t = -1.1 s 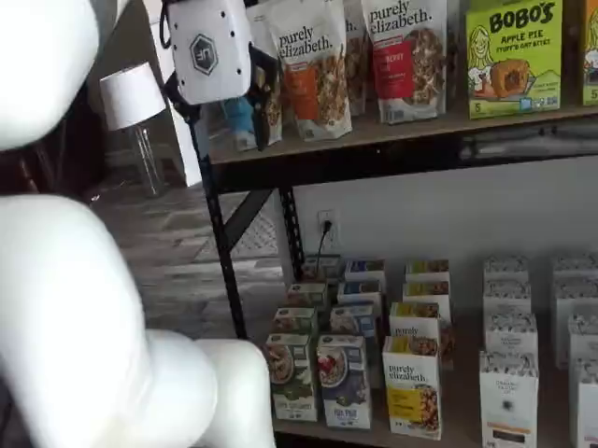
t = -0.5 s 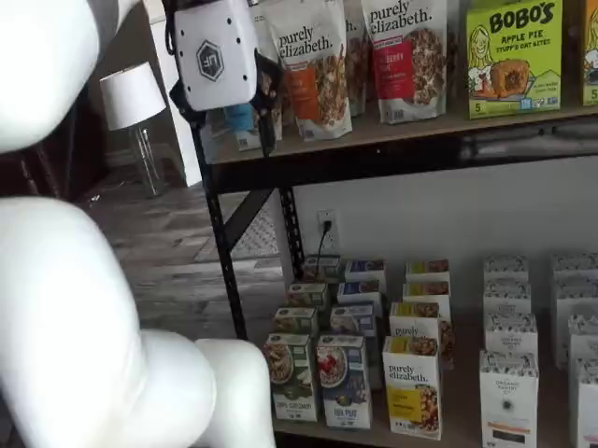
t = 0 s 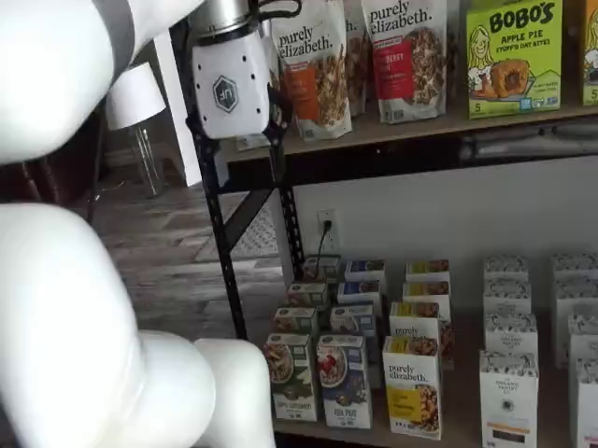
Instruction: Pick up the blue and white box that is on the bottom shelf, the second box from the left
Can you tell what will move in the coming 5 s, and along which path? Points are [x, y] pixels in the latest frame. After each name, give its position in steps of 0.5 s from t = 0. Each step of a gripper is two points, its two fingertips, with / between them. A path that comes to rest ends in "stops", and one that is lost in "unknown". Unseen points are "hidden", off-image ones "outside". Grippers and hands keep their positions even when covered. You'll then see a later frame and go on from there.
gripper: [224, 178]/[276, 173] [240, 210]/[288, 206] [251, 238]/[298, 236] [258, 266]/[302, 265] [265, 295]/[307, 295] [271, 313]/[311, 313] [277, 322]/[317, 323] [282, 334]/[321, 333] [281, 339]/[318, 340] [289, 338]/[326, 339] [300, 341]/[335, 341]

